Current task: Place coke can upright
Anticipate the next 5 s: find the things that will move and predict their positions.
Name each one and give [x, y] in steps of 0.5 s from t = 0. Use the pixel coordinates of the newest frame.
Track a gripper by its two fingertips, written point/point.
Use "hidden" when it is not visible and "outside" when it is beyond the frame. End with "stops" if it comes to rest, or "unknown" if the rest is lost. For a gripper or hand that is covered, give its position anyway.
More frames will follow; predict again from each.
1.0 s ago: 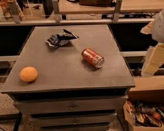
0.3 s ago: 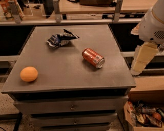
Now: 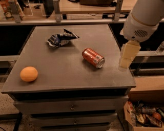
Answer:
red coke can: [93, 58] [93, 58] [93, 58] [93, 58] [93, 58] [93, 58] [93, 58] [93, 58] [93, 59] [92, 54] [91, 50]
robot gripper: [122, 70]/[121, 33] [107, 65]/[109, 33] [93, 62]/[97, 32] [87, 63]/[93, 34] [85, 64]/[92, 36] [83, 66]/[92, 38] [81, 67]/[93, 40] [83, 65]/[92, 46] [85, 64]/[92, 52] [84, 60]/[90, 48] [84, 55]/[89, 44]

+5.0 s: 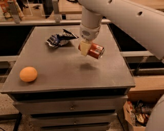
red coke can: [91, 50] [93, 43] [95, 41] [96, 41] [95, 41] [95, 44] [94, 47] [93, 48] [93, 50] [95, 51] [97, 52]
robot gripper: [84, 55]/[89, 44] [86, 49]/[90, 38] [87, 47]/[91, 36] [88, 46]/[91, 35] [87, 46]/[90, 35] [87, 49]/[90, 37] [87, 50]/[90, 39] [87, 51]/[90, 40] [87, 52]/[90, 41] [89, 53]/[92, 42] [91, 54]/[94, 43]

